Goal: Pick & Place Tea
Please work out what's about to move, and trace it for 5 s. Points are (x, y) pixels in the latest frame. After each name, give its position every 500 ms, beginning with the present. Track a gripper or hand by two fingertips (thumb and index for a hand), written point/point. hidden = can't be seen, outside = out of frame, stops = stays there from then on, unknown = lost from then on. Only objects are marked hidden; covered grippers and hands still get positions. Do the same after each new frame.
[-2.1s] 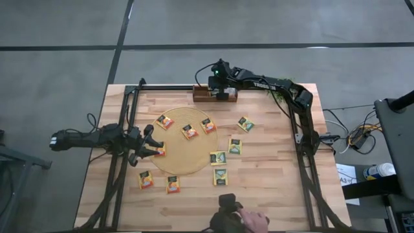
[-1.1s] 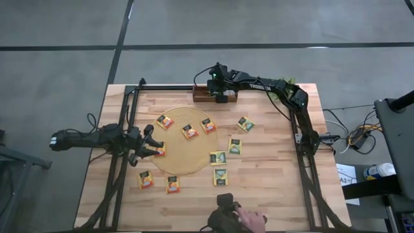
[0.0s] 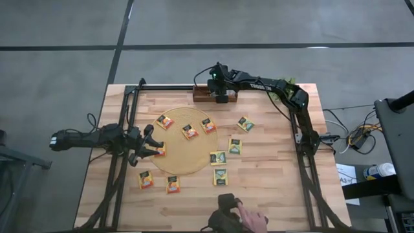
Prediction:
green tea packet: (235, 146) (235, 146) (235, 146) (235, 146) (235, 146) (235, 146) (235, 146) (235, 147) (235, 147) (232, 140) (227, 126)
operator's hand: (241, 221)/(239, 203) (245, 221)/(243, 201) (249, 229)/(250, 215) outside outside outside outside outside outside outside outside
robot's right gripper: (215, 88)/(215, 82) (217, 84)/(217, 75) (219, 84)/(221, 75) (226, 98)/(227, 90) (232, 122)/(233, 116) (238, 139)/(238, 132) (240, 144)/(241, 136) (240, 145)/(240, 138) (239, 141)/(240, 139) (236, 137)/(236, 137) (231, 124)/(231, 124)

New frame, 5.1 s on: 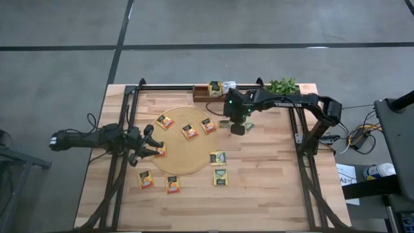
green tea packet: (226, 124) (225, 109) (224, 94) (221, 86) (215, 89) (214, 90) (215, 90) (214, 91) (216, 93) stops
robot's right gripper: (230, 120)/(230, 120) (228, 96)/(228, 96) (228, 82)/(228, 82) (222, 80)/(222, 80) (216, 83)/(216, 83) (214, 87)/(214, 87) (218, 86)/(218, 86) (216, 85)/(216, 85) (217, 88)/(217, 88) (222, 94)/(222, 94) (222, 94)/(222, 93)

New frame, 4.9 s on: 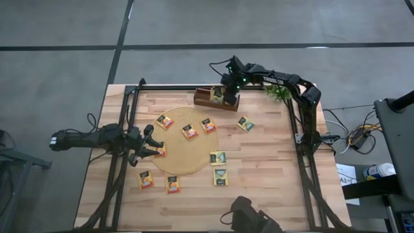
green tea packet: (246, 124) (246, 124) (246, 124) (246, 124) (246, 124) (246, 124) (246, 124) (246, 124) (246, 124) (244, 121) (233, 112)
robot's right gripper: (223, 95)/(223, 95) (222, 94)/(223, 89) (232, 101)/(231, 93) (235, 107)/(233, 100) (251, 118)/(247, 111) (250, 121)/(245, 114) (244, 119)/(240, 112) (244, 121)/(241, 114) (245, 125)/(242, 120) (242, 119)/(242, 118) (231, 109)/(231, 109)

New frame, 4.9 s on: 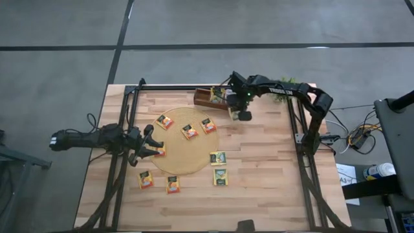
green tea packet: (235, 114) (218, 98) (216, 98) (217, 100) (216, 99) (216, 99) (217, 98) (217, 97) hidden hidden hidden
operator's hand: outside (245, 232)/(245, 227) (241, 232)/(241, 225) (237, 232)/(237, 222) (238, 232)/(239, 220) (240, 232)/(240, 218) (238, 231)/(237, 218) (241, 227)/(240, 211) (239, 230)/(238, 214) (241, 231)/(241, 215) (242, 231)/(242, 219)
robot's right gripper: (234, 111)/(234, 111) (218, 88)/(218, 88) (217, 89)/(217, 89) (216, 89)/(216, 89) (217, 92)/(217, 91) (217, 96)/(219, 90) (212, 95)/(214, 86) (218, 97)/(218, 89) (216, 100)/(216, 92) (222, 99)/(222, 90) (220, 95)/(219, 86)

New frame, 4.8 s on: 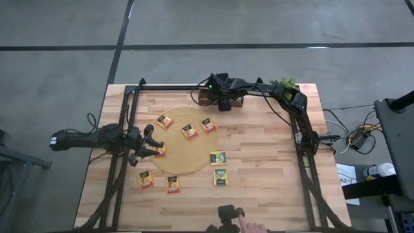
green tea packet: (218, 158) (218, 158) (218, 158) (218, 158) (218, 158) (218, 158) (217, 158) (214, 155) (210, 152) (204, 139) (203, 113)
operator's hand: (241, 230)/(240, 214) (245, 232)/(245, 225) outside outside outside outside outside outside outside outside outside
robot's right gripper: (220, 96)/(219, 88) (220, 99)/(221, 91) (215, 115)/(214, 106) (216, 140)/(210, 132) (214, 151)/(206, 145) (214, 154)/(207, 149) (214, 156)/(208, 151) (210, 152)/(208, 150) (208, 150)/(208, 150) (203, 142)/(203, 142) (204, 106)/(204, 106)

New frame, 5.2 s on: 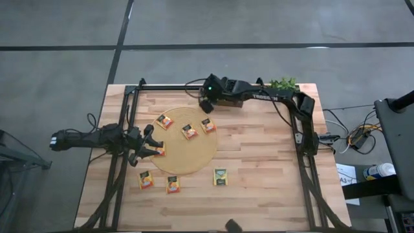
green tea packet: (205, 100) (217, 97) (221, 96) (222, 95) (221, 95) (222, 95) (222, 95) (222, 94) hidden hidden hidden
operator's hand: outside outside outside outside outside outside outside (250, 232)/(254, 227) (249, 232)/(252, 226) (248, 231)/(249, 223) (246, 231)/(247, 220)
robot's right gripper: (209, 95)/(209, 95) (222, 85)/(222, 85) (224, 86)/(224, 86) (225, 86)/(225, 86) (223, 86)/(223, 86) (223, 87)/(225, 87) (223, 89)/(229, 86) (223, 86)/(230, 83) (213, 100)/(214, 93) (216, 104)/(217, 97) (218, 103)/(220, 97)

